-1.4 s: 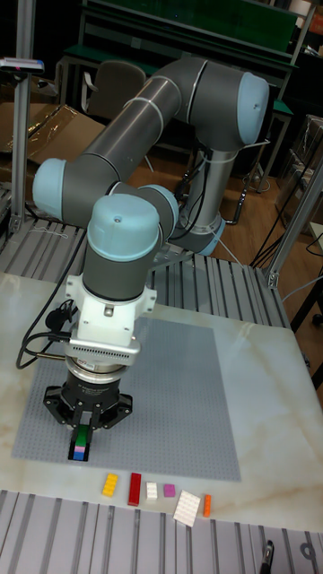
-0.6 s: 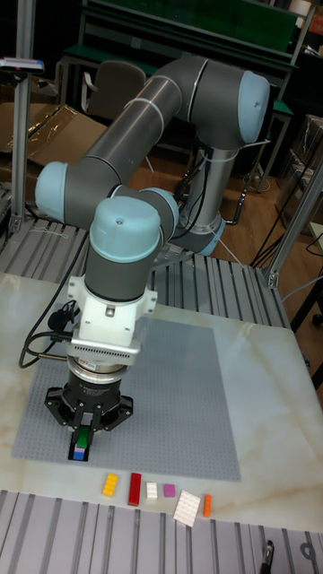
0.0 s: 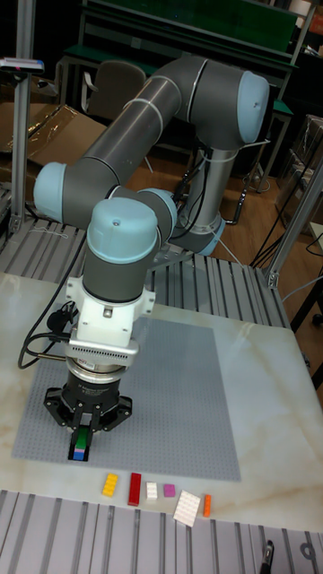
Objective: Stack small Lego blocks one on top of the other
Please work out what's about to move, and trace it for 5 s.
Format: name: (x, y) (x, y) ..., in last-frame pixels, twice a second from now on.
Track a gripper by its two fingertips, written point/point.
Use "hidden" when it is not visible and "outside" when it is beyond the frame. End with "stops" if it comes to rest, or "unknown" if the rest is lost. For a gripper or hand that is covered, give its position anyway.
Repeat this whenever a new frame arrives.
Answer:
black two-finger gripper: (74, 443)/(88, 445) (74, 443)/(88, 445) (73, 442)/(88, 444) (73, 441)/(88, 443) (72, 444)/(98, 446) (72, 445)/(100, 447) (73, 446)/(101, 448) (74, 448)/(101, 449) (84, 456)/(110, 458) (92, 465)/(117, 468) (97, 473)/(118, 475)

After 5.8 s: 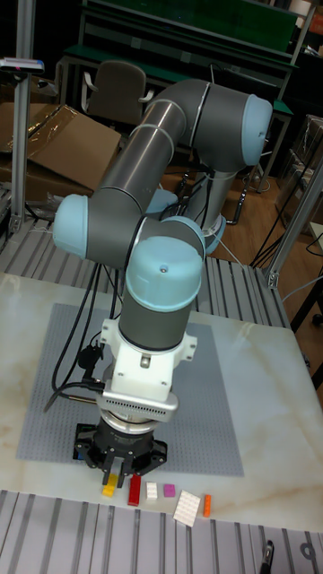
black two-finger gripper: (105, 484)/(120, 487) (104, 479)/(115, 481) (103, 473)/(110, 475) (102, 473)/(108, 475) (100, 473)/(106, 475) (100, 473)/(105, 474) (100, 472)/(105, 473) (101, 472)/(105, 474) (101, 474)/(106, 475) (106, 478)/(111, 479) (111, 481)/(116, 483)

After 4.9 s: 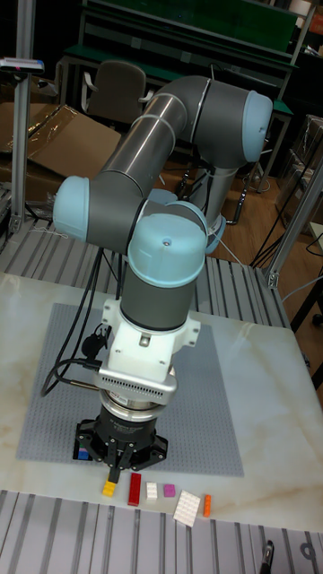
black two-finger gripper: (111, 481)/(115, 483) (113, 481)/(118, 483) (112, 481)/(119, 482) (108, 480)/(118, 482) (104, 479)/(118, 482) (103, 477)/(118, 481) (104, 476)/(118, 480) (103, 477)/(119, 482) (102, 482)/(119, 487) (101, 488)/(120, 493) (101, 487)/(118, 493)

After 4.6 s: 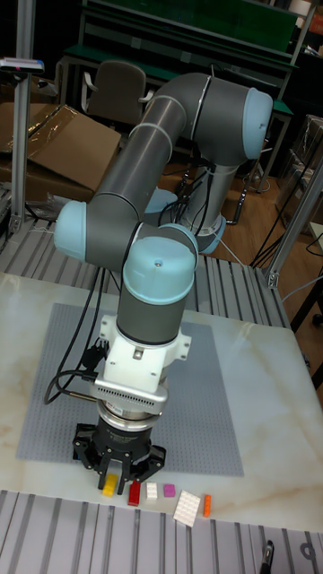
yellow Lego brick: (110, 485) (110, 485) (108, 482) (105, 477) (99, 467) (91, 453) (88, 440) (87, 436) stops
black two-finger gripper: (100, 489)/(120, 494) (101, 487)/(118, 492) (100, 483)/(115, 488) (97, 479)/(112, 484) (92, 468)/(106, 473) (84, 453)/(98, 459) (80, 440)/(95, 445) (80, 437)/(95, 441) stops

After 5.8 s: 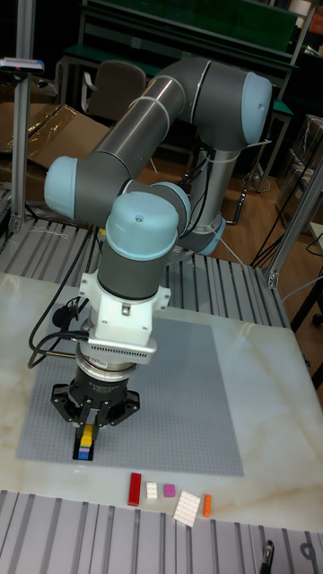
green Lego brick: (86, 437) (86, 437) (89, 439) (92, 441) (89, 440) (85, 438) stops
yellow Lego brick: (87, 435) (87, 435) (89, 439) (92, 443) (89, 442) (85, 440) stops
grey Lego baseplate: (131, 390) (131, 390) (134, 392) (138, 394) (137, 394) stops
black, blue and pink Lego stack: (84, 444) (84, 444) (87, 446) (91, 448) (88, 446) (84, 444) stops
black two-finger gripper: (79, 437)/(95, 440) (80, 437)/(95, 440) (82, 441)/(97, 443) (84, 445)/(99, 447) (74, 443)/(102, 444) (63, 438)/(102, 439) (62, 431)/(89, 432) (43, 429)/(61, 430) (19, 428)/(29, 429) (3, 429)/(6, 430) (0, 431)/(2, 432)

